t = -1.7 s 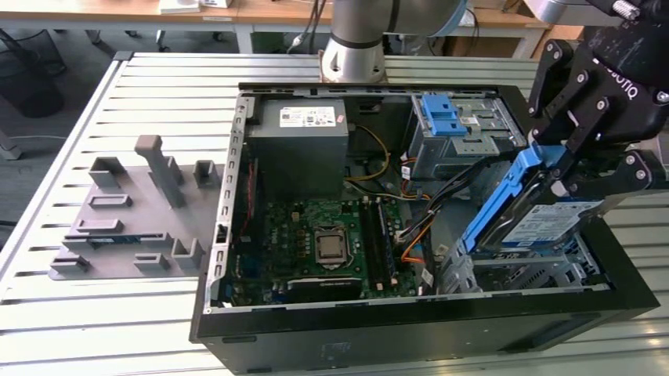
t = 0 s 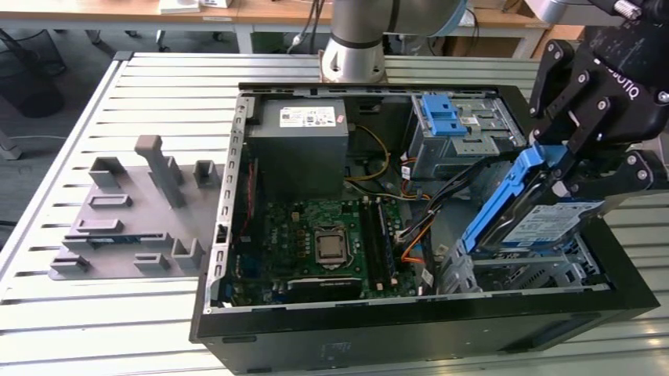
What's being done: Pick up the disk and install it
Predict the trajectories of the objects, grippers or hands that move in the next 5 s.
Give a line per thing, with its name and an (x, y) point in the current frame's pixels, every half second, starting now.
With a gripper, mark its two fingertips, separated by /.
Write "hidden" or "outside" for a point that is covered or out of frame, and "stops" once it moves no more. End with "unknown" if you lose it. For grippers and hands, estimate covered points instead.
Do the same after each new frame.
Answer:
hard disk in blue caddy: (552, 204) (553, 204) (552, 206) (550, 209) (548, 211) (548, 212) (548, 212) (547, 213) (547, 214) (544, 217) (542, 220)
gripper: (528, 171)/(540, 196) (529, 171)/(541, 197) (529, 173)/(541, 199) (528, 176)/(540, 202) (526, 179)/(538, 204) (525, 180)/(537, 206) (524, 181)/(536, 206) (524, 181)/(536, 206) (523, 182)/(535, 208) (521, 186)/(532, 211) (518, 190)/(529, 215)

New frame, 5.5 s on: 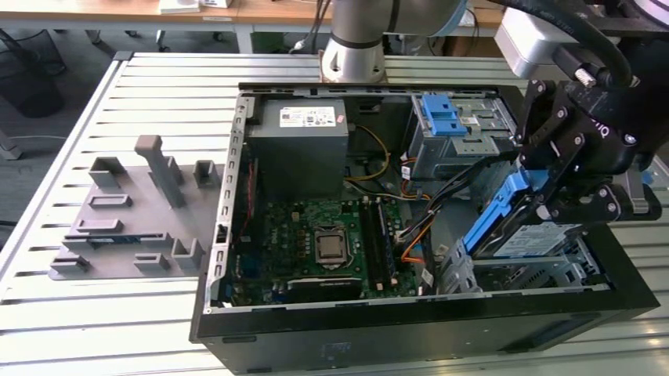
hard disk in blue caddy: (540, 222) (539, 224) (537, 226) (535, 227) (534, 229) (527, 235) (518, 244) (509, 254) (499, 263) stops
gripper: (517, 192)/(528, 217) (515, 195)/(525, 220) (513, 197)/(523, 222) (512, 199)/(522, 224) (510, 201)/(520, 226) (510, 201)/(520, 227) (509, 198)/(522, 229) (510, 202)/(520, 226) (514, 211)/(516, 216) stops

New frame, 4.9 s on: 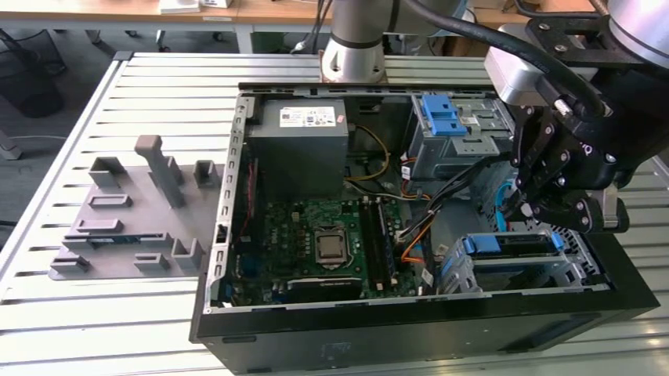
gripper: (514, 214)/(514, 214) (514, 214)/(514, 214) (516, 214)/(517, 214) (523, 213)/(523, 214) (525, 213)/(525, 214) (526, 212)/(527, 212) (528, 211)/(528, 211) (532, 210)/(532, 210) (537, 208)/(538, 208) (546, 206)/(546, 207) (550, 205)/(551, 205)

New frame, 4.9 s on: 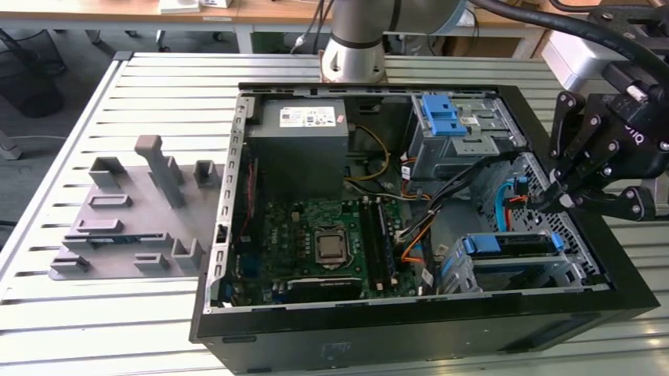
gripper: (550, 205)/(551, 205) (550, 205)/(551, 205) (550, 205)/(550, 205) (552, 204)/(553, 205) (558, 204)/(559, 204) (559, 198)/(559, 199) (558, 189)/(559, 190) (552, 182)/(553, 182) (553, 186)/(553, 186) (549, 190)/(550, 191) (549, 190)/(550, 191)

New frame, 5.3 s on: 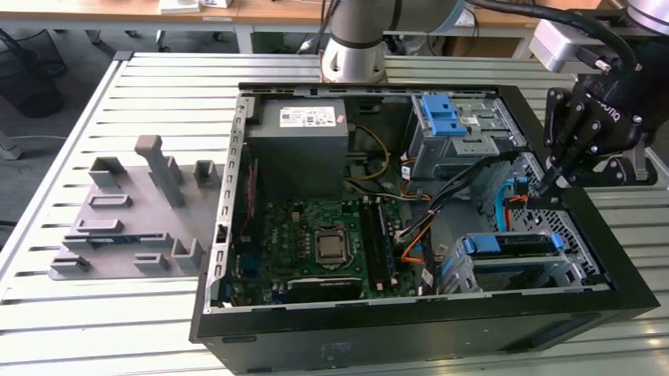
gripper: (549, 190)/(550, 191) (545, 188)/(551, 198) (541, 190)/(549, 203) (537, 189)/(546, 204) (534, 192)/(542, 207) (535, 198)/(539, 205) (532, 194)/(535, 199) (532, 201)/(535, 206) (535, 214)/(538, 219) stops

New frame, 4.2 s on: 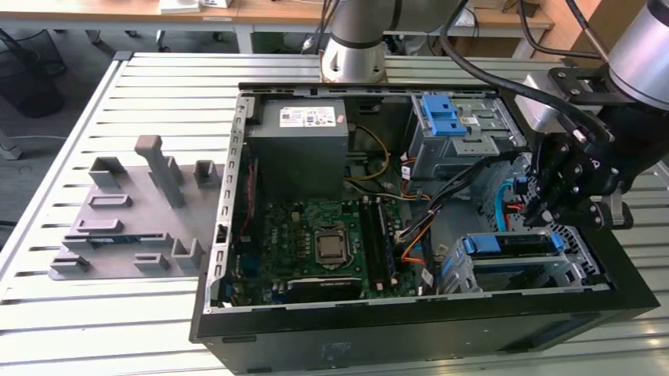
gripper: (535, 215)/(538, 221) (535, 215)/(538, 221) (535, 215)/(538, 221) (535, 217)/(538, 223) (535, 222)/(537, 227) (533, 224)/(536, 229) stops

